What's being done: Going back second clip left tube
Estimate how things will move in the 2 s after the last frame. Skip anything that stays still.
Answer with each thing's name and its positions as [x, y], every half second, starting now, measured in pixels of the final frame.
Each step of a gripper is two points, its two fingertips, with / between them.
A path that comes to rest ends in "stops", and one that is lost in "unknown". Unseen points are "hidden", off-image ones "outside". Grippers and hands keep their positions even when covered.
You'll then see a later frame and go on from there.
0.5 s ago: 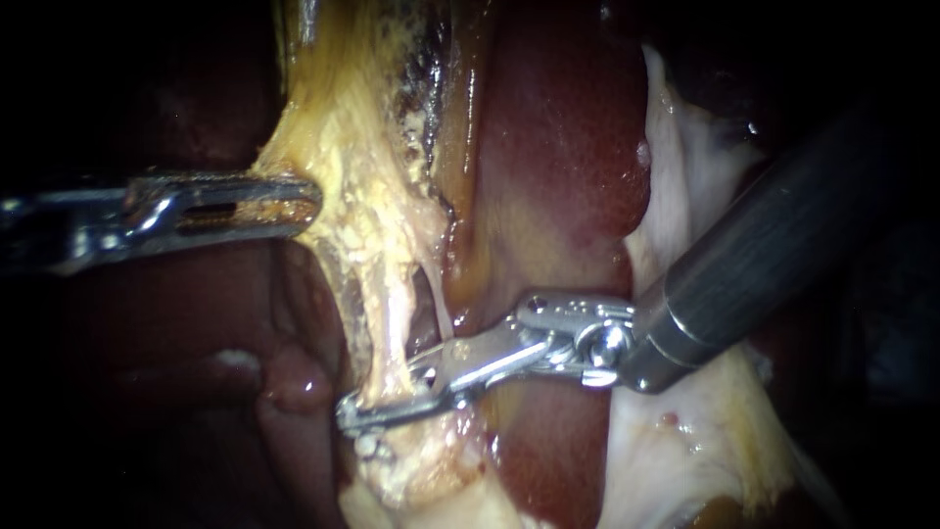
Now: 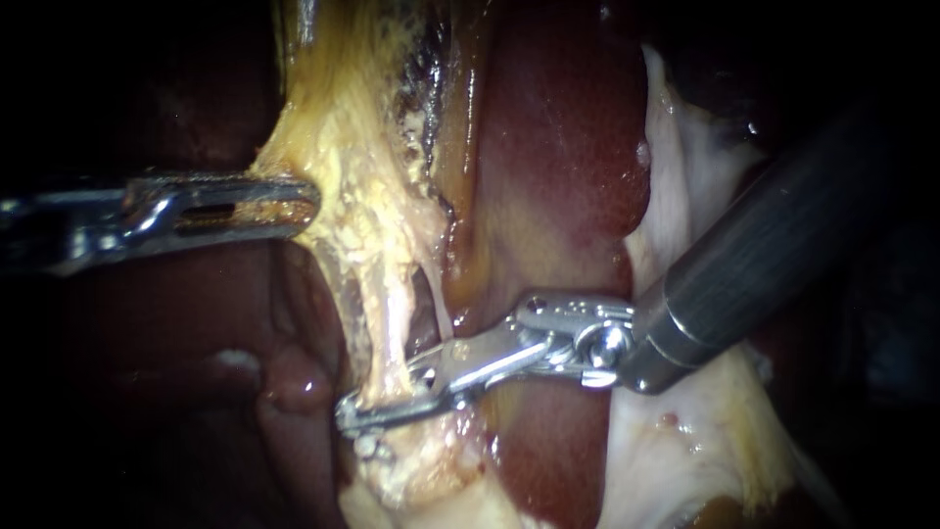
white surgical clip: [386, 406] [395, 390] [400, 384] [403, 382] [407, 379]
left gripper: [317, 193]/[311, 222] [317, 194]/[311, 223] [324, 197]/[318, 226] [332, 202]/[326, 229] [341, 206]/[335, 232]
right gripper: [345, 403]/[345, 425] [388, 348]/[365, 421] [447, 308]/[433, 398] [511, 273]/[513, 370] [574, 238]/[593, 342]

